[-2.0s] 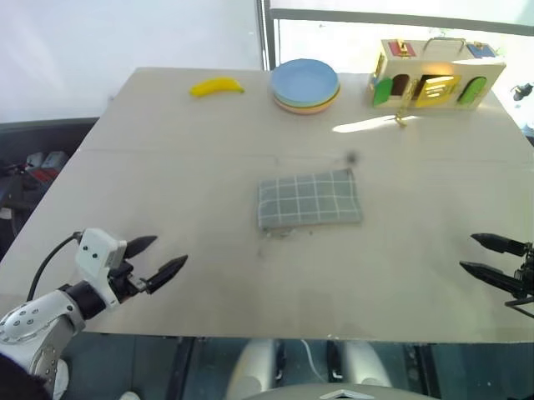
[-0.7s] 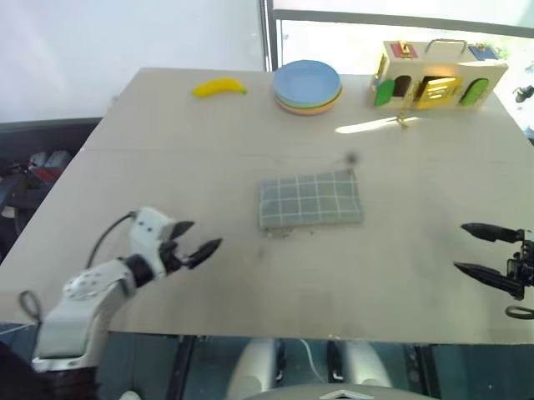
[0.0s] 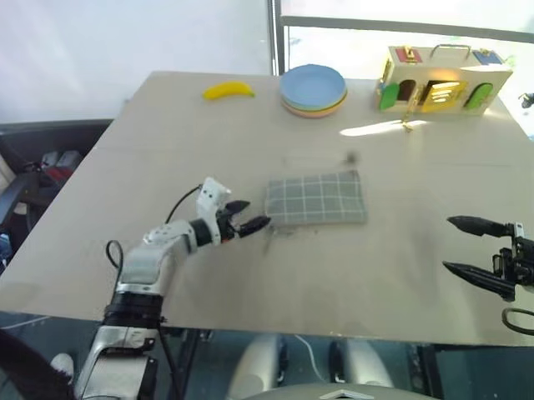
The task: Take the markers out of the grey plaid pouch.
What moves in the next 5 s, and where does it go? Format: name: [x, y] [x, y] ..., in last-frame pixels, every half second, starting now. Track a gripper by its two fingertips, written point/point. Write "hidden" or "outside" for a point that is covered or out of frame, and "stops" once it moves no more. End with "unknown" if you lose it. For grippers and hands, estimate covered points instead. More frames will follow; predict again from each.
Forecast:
grey plaid pouch: [315, 200] [311, 200] [311, 200] [316, 199] [320, 194] [350, 204] [342, 177] [346, 184] [347, 193] [344, 199] [338, 196]
left gripper: [250, 202]/[271, 218] [265, 207]/[270, 209] [240, 174]/[254, 204] [273, 191]/[272, 217] [283, 202]/[280, 207] [301, 195]/[301, 201] [319, 194]/[319, 198] [313, 198]/[312, 203] [310, 201]/[307, 209] [310, 204]/[308, 210] [309, 206]/[308, 212]
right gripper: [446, 219]/[442, 262] [451, 217]/[444, 261] [453, 215]/[445, 257] [454, 212]/[444, 253] [455, 212]/[446, 252] [385, 180]/[370, 221] [319, 159]/[304, 204] [323, 174]/[305, 209] [332, 185]/[313, 213] [322, 199]/[307, 220] [314, 207]/[307, 216]

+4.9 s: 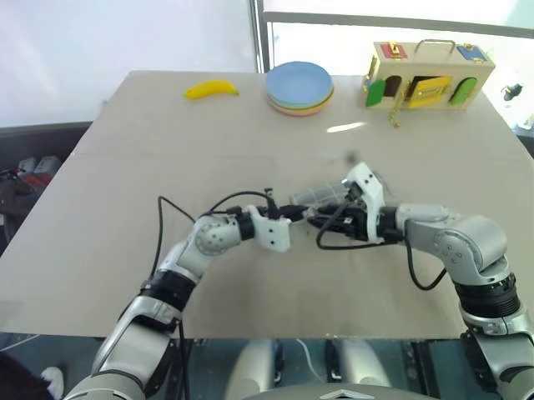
grey plaid pouch: [340, 197] [333, 194] [333, 193] [333, 193] [334, 193] [340, 200] [342, 202] [338, 198] [340, 177] [330, 173] [337, 177]
left gripper: [310, 208]/[308, 212] [305, 201]/[308, 208] [305, 199]/[308, 206] [306, 201]/[307, 208] [305, 205]/[306, 212] [311, 213]/[310, 219] [313, 216]/[311, 221] [305, 209]/[304, 214] [301, 189]/[302, 194] [282, 184]/[284, 189] [292, 182]/[294, 187]
right gripper: [315, 209]/[307, 219] [308, 199]/[308, 203] [306, 197]/[307, 200] [305, 200]/[307, 203] [306, 194]/[307, 198] [306, 211]/[307, 214] [307, 223]/[308, 226] [311, 198]/[312, 201] [344, 168]/[342, 173] [399, 157]/[398, 162] [372, 171]/[371, 176]

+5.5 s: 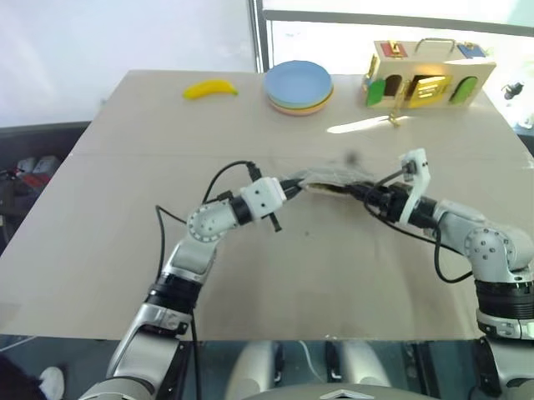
grey plaid pouch: [344, 181] [350, 186] [357, 184] [369, 183] [370, 212] [367, 217] [364, 218] [360, 214] [357, 205] [357, 202] [360, 201]
left gripper: [303, 179]/[304, 185] [307, 182]/[308, 188] [315, 184]/[316, 190] [328, 184]/[330, 192] [330, 211]/[332, 217] [329, 222]/[330, 227] [329, 223]/[330, 228] [328, 221]/[329, 226] [326, 222]/[327, 228] [325, 224]/[326, 230] [320, 212]/[322, 218]
right gripper: [345, 185]/[344, 189] [339, 184]/[339, 188] [328, 184]/[329, 187] [347, 181]/[347, 187] [355, 210]/[355, 221] [350, 212]/[352, 227] [344, 213]/[348, 230] [345, 212]/[348, 226] [349, 203]/[351, 217] [353, 201]/[354, 214] [351, 197]/[350, 211]

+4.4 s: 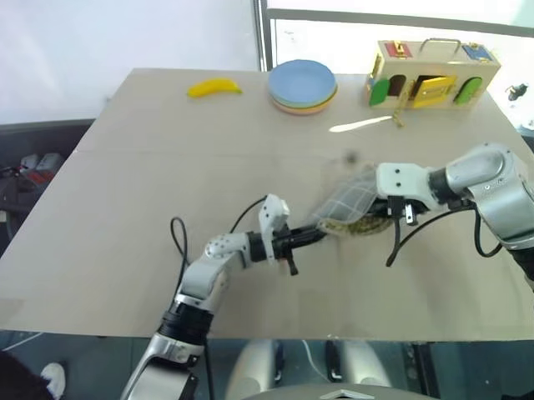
green highlighter marker: hidden hidden hidden [365, 214] [365, 217] [364, 219] [363, 218] [362, 217] [362, 217] [369, 210] [395, 208]
left gripper: [325, 226]/[327, 233] [321, 215]/[323, 220] stops
right gripper: [354, 202]/[355, 214] [351, 198]/[350, 211] [350, 199]/[350, 212] [349, 204]/[351, 217] [349, 206]/[353, 217] [350, 206]/[354, 216] [351, 206]/[355, 216] [351, 207]/[355, 216] [352, 211]/[355, 218] [364, 204]/[365, 212] [407, 203]/[407, 216]

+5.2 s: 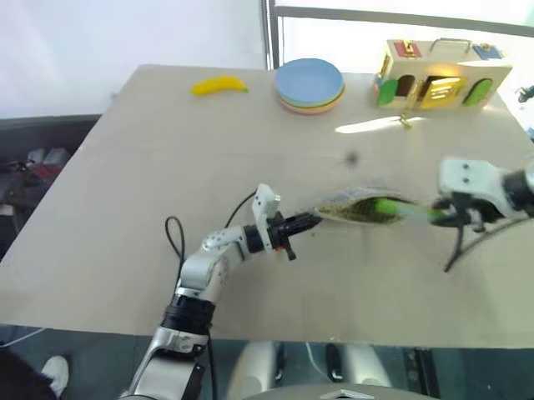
grey plaid pouch: [360, 205] [347, 182] [349, 186] [350, 198] [352, 200] [356, 205] [357, 209] [354, 209] [353, 202] [354, 189] [353, 191]
green highlighter marker: [409, 210] [446, 262] [443, 262] [446, 264] [445, 263] [448, 264] [445, 262] [440, 258] stops
black marker with red cap: hidden [354, 182] hidden hidden hidden hidden hidden hidden hidden hidden [364, 201]
left gripper: [320, 215]/[322, 219] [307, 198]/[308, 202] [315, 207]/[315, 211] [316, 213]/[316, 217] stops
right gripper: [431, 207]/[430, 221] [482, 235]/[481, 263] [386, 143]/[378, 179] [361, 177]/[363, 182] [342, 195]/[345, 201] [338, 206]/[343, 214] [333, 211]/[340, 222] [329, 212]/[336, 224] [332, 205]/[337, 217] [338, 191]/[341, 202] [339, 197]/[341, 206]

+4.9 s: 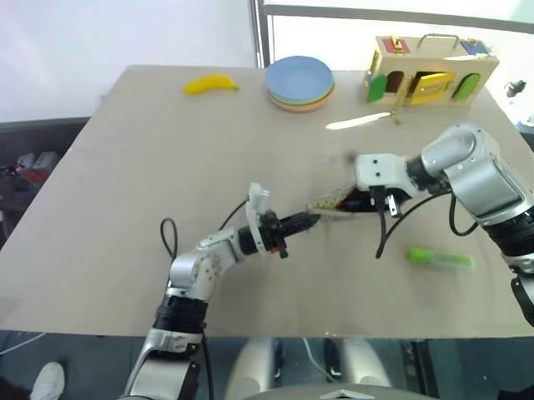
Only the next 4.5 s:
grey plaid pouch: [353, 193] [356, 185] [355, 180] [352, 175] [350, 168] [362, 168] [359, 166] [346, 166] [331, 167] [317, 168]
black marker with red cap: [364, 201] hidden hidden hidden [355, 173] hidden [374, 156] [388, 172] [405, 192] [423, 212]
left gripper: [320, 214]/[320, 218] [322, 214]/[323, 218] [320, 207]/[321, 211] [316, 199]/[317, 203] [313, 187]/[315, 192] [330, 186]/[331, 191] [323, 190]/[323, 194] [308, 189]/[308, 193] [293, 187]/[294, 191] [278, 185]/[279, 189]
right gripper: [340, 198]/[341, 208] [335, 191]/[338, 202] [335, 183]/[337, 195] [338, 177]/[339, 189] [336, 171]/[336, 181] [336, 178]/[337, 186] [354, 157]/[355, 165] [381, 161]/[379, 177] [408, 173]/[404, 200] [436, 186]/[429, 223]

